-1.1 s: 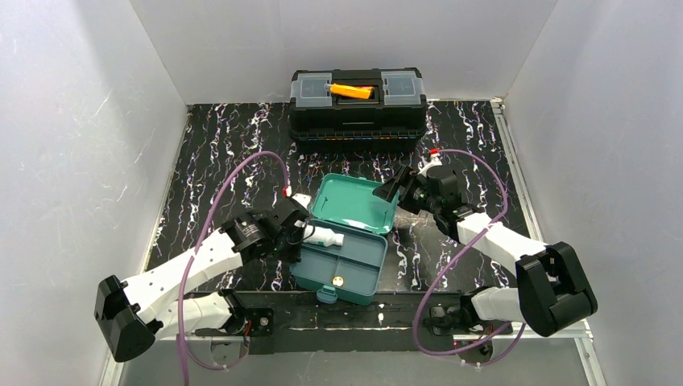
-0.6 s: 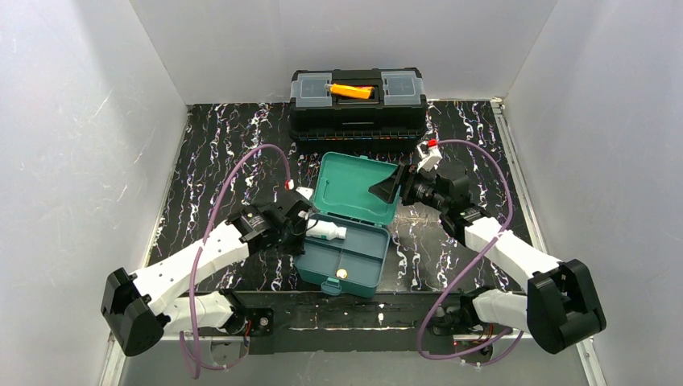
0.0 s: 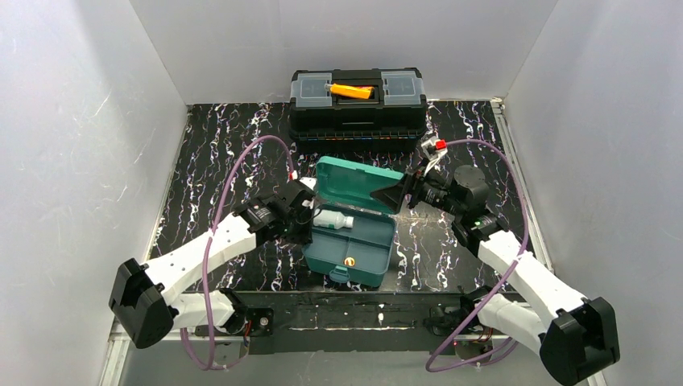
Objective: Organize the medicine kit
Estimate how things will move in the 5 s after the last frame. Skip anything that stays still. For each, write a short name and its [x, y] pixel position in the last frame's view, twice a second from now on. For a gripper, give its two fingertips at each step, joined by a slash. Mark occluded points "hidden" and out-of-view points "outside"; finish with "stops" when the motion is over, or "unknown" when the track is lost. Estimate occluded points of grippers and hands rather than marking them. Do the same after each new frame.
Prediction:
teal medicine box: [352, 222] [353, 227] [352, 232] [351, 239] [351, 240] [351, 240] [351, 240] [351, 240] [350, 240] [347, 243] [342, 246]
robot's left gripper: [312, 237]/[312, 237] [311, 228]/[321, 229] [300, 223]/[320, 225] [282, 233]/[304, 234] [279, 219]/[306, 223] [305, 197]/[332, 205] [321, 179]/[347, 187] [348, 185]/[366, 193] [339, 195]/[355, 200] [318, 202]/[334, 204] [304, 219]/[322, 220]
robot's right gripper: [372, 191]/[386, 180] [374, 204]/[389, 189] [374, 209]/[389, 193] [370, 229]/[385, 208] [369, 241]/[384, 221] [361, 259]/[376, 240] [371, 261]/[391, 247] [382, 278]/[403, 270] [371, 283]/[393, 277] [374, 260]/[400, 259] [383, 240]/[411, 242]

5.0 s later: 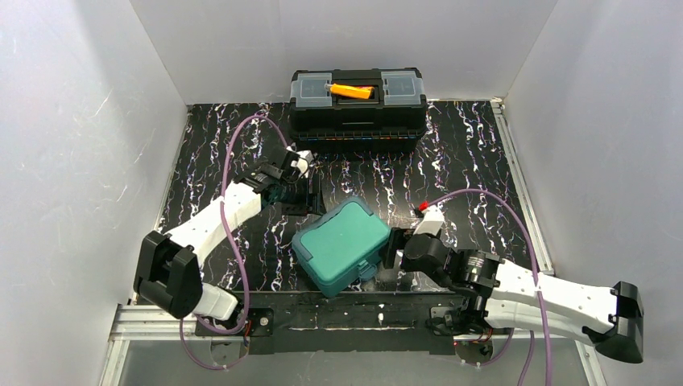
teal medicine box: [341, 246] [343, 247] [344, 247] [345, 247] [345, 247] [343, 247] [340, 247] [337, 247] [334, 245] [331, 239] [329, 235]
robot's left gripper: [310, 212]/[326, 213] [298, 223]/[319, 223] [283, 217]/[308, 217] [287, 227]/[311, 227] [290, 231]/[312, 232] [294, 233]/[315, 234] [287, 225]/[310, 225] [273, 223]/[296, 217] [260, 224]/[284, 216] stops
robot's right gripper: [380, 249]/[408, 250] [388, 225]/[416, 229] [384, 225]/[411, 227] [366, 232]/[389, 236] [360, 228]/[381, 234] [357, 222]/[375, 227] [339, 201]/[356, 205] [307, 191]/[324, 195] [288, 183]/[306, 186] [294, 184]/[314, 186] [329, 196]/[350, 197]

